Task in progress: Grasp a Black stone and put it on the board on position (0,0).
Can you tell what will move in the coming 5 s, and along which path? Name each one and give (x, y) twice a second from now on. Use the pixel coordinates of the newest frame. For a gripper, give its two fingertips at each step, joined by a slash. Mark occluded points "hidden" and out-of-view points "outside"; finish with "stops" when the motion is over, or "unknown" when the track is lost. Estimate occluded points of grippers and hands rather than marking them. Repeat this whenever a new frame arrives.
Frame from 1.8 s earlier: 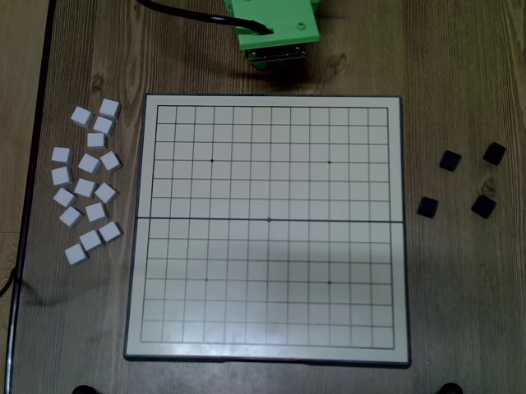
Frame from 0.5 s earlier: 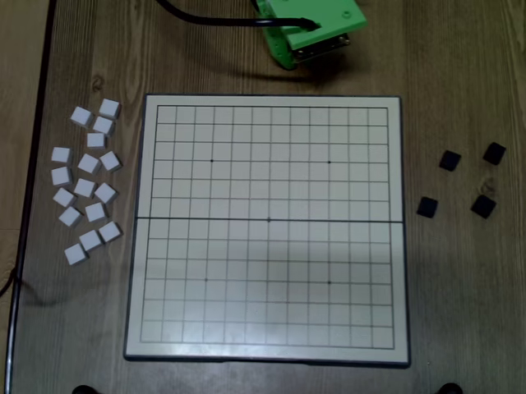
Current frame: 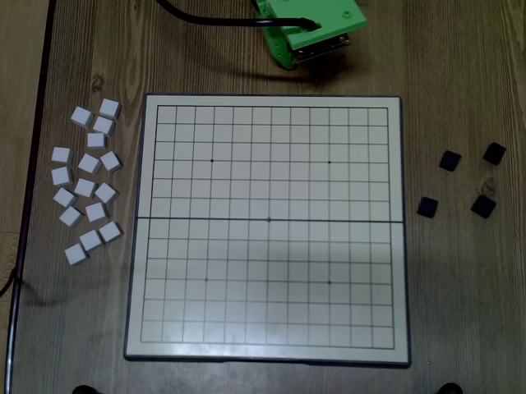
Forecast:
gripper: (303, 76)/(303, 76) (303, 76)/(303, 76) (310, 70)/(310, 70) (341, 61)/(341, 61) (365, 75)/(365, 75) (404, 76)/(404, 76) (425, 96)/(425, 96) (428, 116)/(428, 116) (443, 115)/(443, 115) (442, 126)/(442, 126) (451, 144)/(453, 133)

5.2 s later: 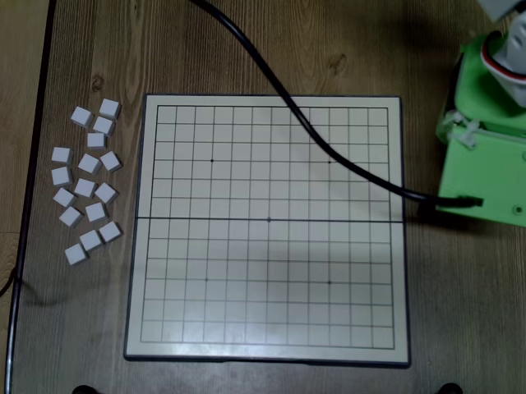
gripper: (451, 145)/(452, 134) (444, 144)/(445, 133) (441, 146)/(442, 135) (437, 146)/(438, 136) (434, 148)/(437, 138) (431, 149)/(433, 139) (427, 152)/(430, 142) (425, 151)/(425, 151) (424, 151)/(425, 151) (442, 145)/(442, 145) (407, 166)/(407, 166)

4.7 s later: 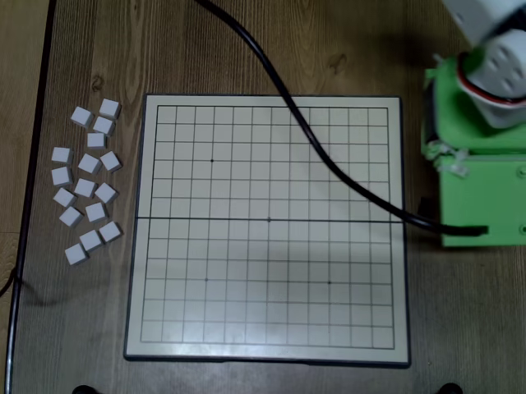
gripper: (435, 154)/(435, 154) (374, 169)/(374, 169) (289, 164)/(289, 164) (272, 197)/(272, 197) (273, 212)/(273, 212) stops

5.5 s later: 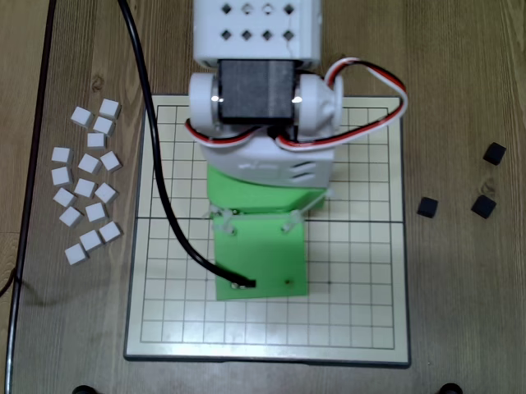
gripper: (271, 212)/(271, 202) (271, 209)/(271, 198) (271, 207)/(269, 194) (275, 218)/(273, 200) (276, 209)/(274, 192) (277, 122)/(277, 108) (274, 61)/(275, 49) (271, 83)/(271, 73) (271, 91)/(271, 82) (284, 83)/(283, 74) (287, 80)/(287, 80)

